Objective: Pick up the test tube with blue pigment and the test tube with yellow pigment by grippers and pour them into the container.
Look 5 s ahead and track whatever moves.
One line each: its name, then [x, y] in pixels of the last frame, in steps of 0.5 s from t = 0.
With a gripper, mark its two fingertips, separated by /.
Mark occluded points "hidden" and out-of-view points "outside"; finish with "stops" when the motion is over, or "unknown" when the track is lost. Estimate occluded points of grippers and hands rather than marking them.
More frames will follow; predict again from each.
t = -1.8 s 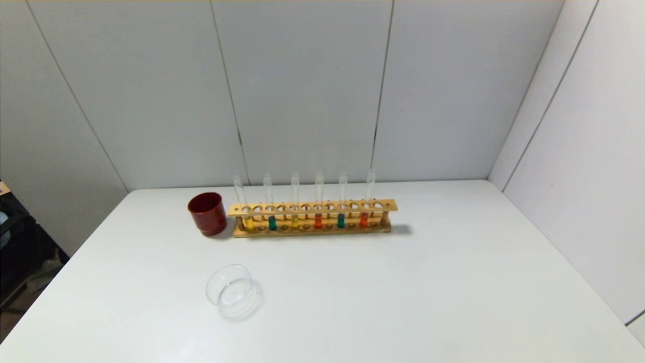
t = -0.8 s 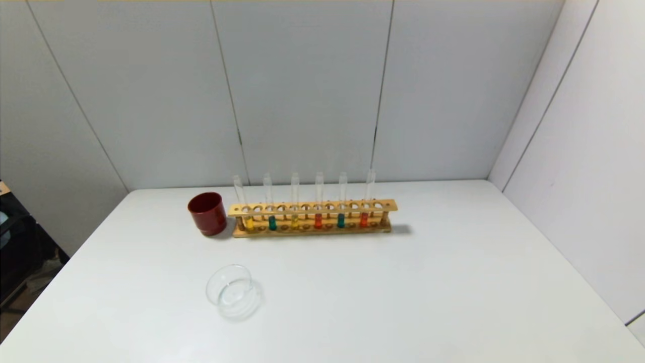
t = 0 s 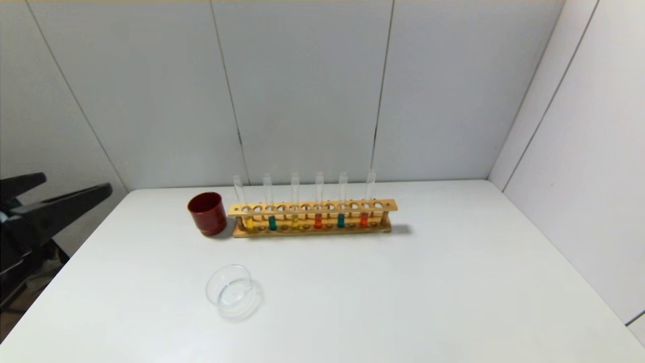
test tube with yellow pigment: [244, 203] [244, 203] [244, 203] [244, 203] [244, 203] [244, 203] [244, 203] [243, 202] [238, 184] [219, 150] [193, 163]
robot's left gripper: [54, 173]/[115, 178] [130, 170]/[180, 173] [182, 175]/[223, 179] [202, 186]/[239, 190] [213, 187]/[249, 190] [226, 191]/[257, 195] [240, 195]/[248, 196] [241, 196]/[246, 197] [238, 178]/[243, 178] [216, 139]/[223, 140] [175, 154]/[182, 156]

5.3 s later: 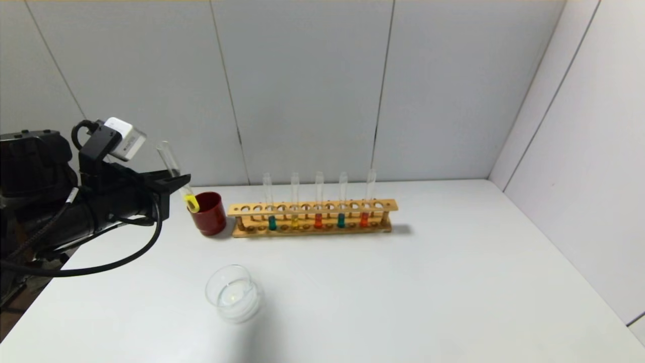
test tube with yellow pigment: [178, 176] [172, 206] [157, 221] [157, 227] [163, 231] [170, 231] [181, 221] [190, 220] [196, 227] [199, 230] [202, 232]
robot's left gripper: [179, 173]/[186, 176] [169, 201]/[174, 206] [162, 215]/[165, 223] [162, 221]/[164, 230] [165, 229]/[165, 238] [176, 229]/[176, 237] [186, 209]/[186, 217] [196, 214]/[196, 221] [201, 223]/[201, 230] [204, 224]/[203, 231] [207, 227]/[206, 234]

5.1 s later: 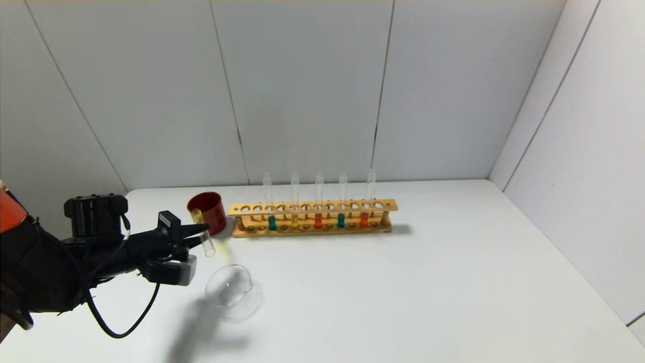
test tube with yellow pigment: [203, 233] [204, 235] [205, 237] [204, 238] [206, 238] [207, 238] [205, 237] [204, 234] [205, 230] [207, 225] [207, 219]
robot's left gripper: [208, 228]/[207, 234] [209, 231]/[208, 237] [210, 233]/[208, 239] [209, 234]/[207, 239] [213, 235]/[211, 240] [212, 234]/[210, 239] [210, 235]/[208, 240] [210, 231]/[208, 236] [211, 226]/[208, 231] [213, 223]/[210, 228] [212, 216]/[209, 220]

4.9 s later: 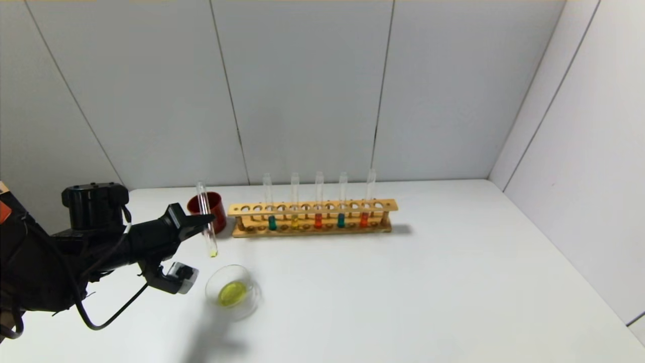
test tube with yellow pigment: [207, 220] [208, 213] [212, 203] [210, 202] [207, 206] [188, 197] [171, 182] [181, 158] [191, 166] [198, 180] [202, 187]
robot's left gripper: [212, 217]/[209, 221] [214, 210]/[211, 214] [218, 203]/[215, 206] [217, 202]/[214, 206] [213, 204]/[210, 209] [172, 172]/[175, 179] [171, 168]/[178, 172] [178, 148]/[186, 149] [189, 159]/[196, 159] [193, 168]/[199, 167] [200, 173]/[206, 173]

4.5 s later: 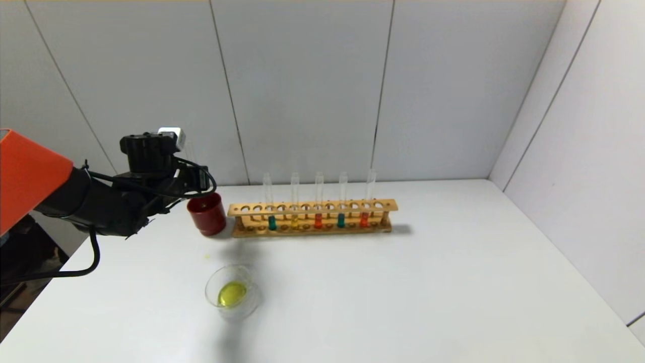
test tube with yellow pigment: [198, 179] [202, 186] [206, 193] [208, 198] [208, 198] [208, 198] hidden hidden hidden [208, 198] [208, 198]
robot's left gripper: [192, 167]/[199, 167] [199, 173]/[205, 173] [195, 176]/[215, 175] [183, 170]/[222, 169] [178, 164]/[225, 167] [194, 176]/[242, 178] [223, 181]/[266, 183] [237, 186]/[278, 188] [246, 187]/[284, 189] [260, 191]/[274, 192] [265, 189]/[271, 190]

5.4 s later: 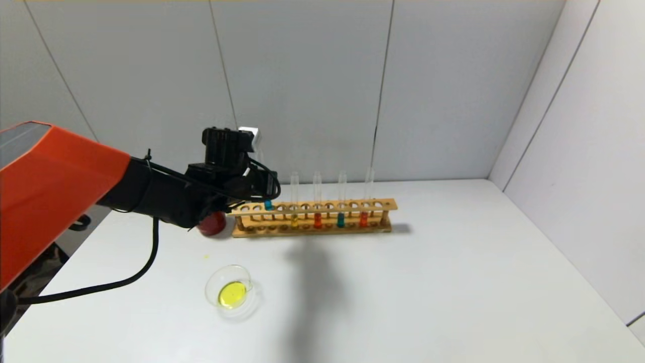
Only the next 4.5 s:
test tube with blue pigment: [264, 179] [249, 146] [200, 159] [166, 171] [172, 181] [183, 197] [188, 211] [193, 224] [197, 228] [200, 227]
robot's left gripper: [262, 170]/[268, 170] [250, 134]/[257, 135] [211, 141]/[219, 143] [161, 160]/[168, 165] [180, 176]/[183, 183] [191, 196]/[192, 203] [194, 212]/[193, 220] [197, 225]/[196, 233] [211, 224]/[209, 231] [210, 223]/[208, 230]

